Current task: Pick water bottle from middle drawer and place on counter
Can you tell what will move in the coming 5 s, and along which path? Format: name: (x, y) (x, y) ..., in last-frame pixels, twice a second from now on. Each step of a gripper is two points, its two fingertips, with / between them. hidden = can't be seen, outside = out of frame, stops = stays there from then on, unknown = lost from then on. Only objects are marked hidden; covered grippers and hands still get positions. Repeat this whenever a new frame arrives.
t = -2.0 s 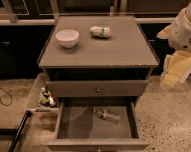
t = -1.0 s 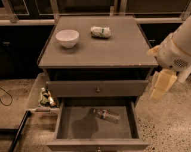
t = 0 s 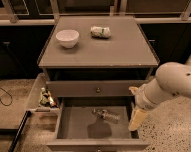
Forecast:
white gripper with yellow fingers: (131, 129)/(130, 88) (130, 133)/(129, 94) (129, 133)/(130, 97) (127, 131)/(129, 97) (124, 130)/(126, 98) (122, 131)/(124, 99) (117, 133)/(120, 103) (114, 132)/(118, 103) (112, 130)/(116, 103) (111, 130)/(115, 104) (110, 129)/(114, 104)

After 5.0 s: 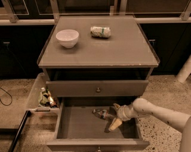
clear plastic water bottle: (108, 115) (108, 115) (108, 115) (107, 116) (107, 115) (109, 113) (111, 108) (117, 102) (118, 98) (118, 91) (118, 73)
white gripper with yellow fingers: (110, 129)/(114, 104) (109, 128)/(114, 107) (108, 123)/(111, 112) (109, 121)/(110, 112) (110, 121)/(111, 112) (111, 119)/(113, 109) (115, 115)/(115, 104) (121, 108)/(121, 97) (123, 104)/(123, 92) (123, 97)/(123, 85) (123, 80)/(124, 65)

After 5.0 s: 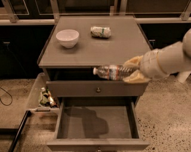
clear plastic water bottle: (118, 73) (123, 53) (124, 43) (124, 39) (124, 35) (125, 37) (125, 41) (123, 43) (123, 43) (123, 44) (122, 47)
white gripper with yellow fingers: (123, 80)/(124, 65) (130, 61)/(130, 44) (132, 51)/(131, 34) (131, 46)/(131, 30) (130, 41)/(131, 28) (130, 42)/(131, 31) (129, 45)/(131, 37) (127, 47)/(130, 38) (126, 47)/(129, 39) (126, 48)/(129, 39) (125, 51)/(129, 40)

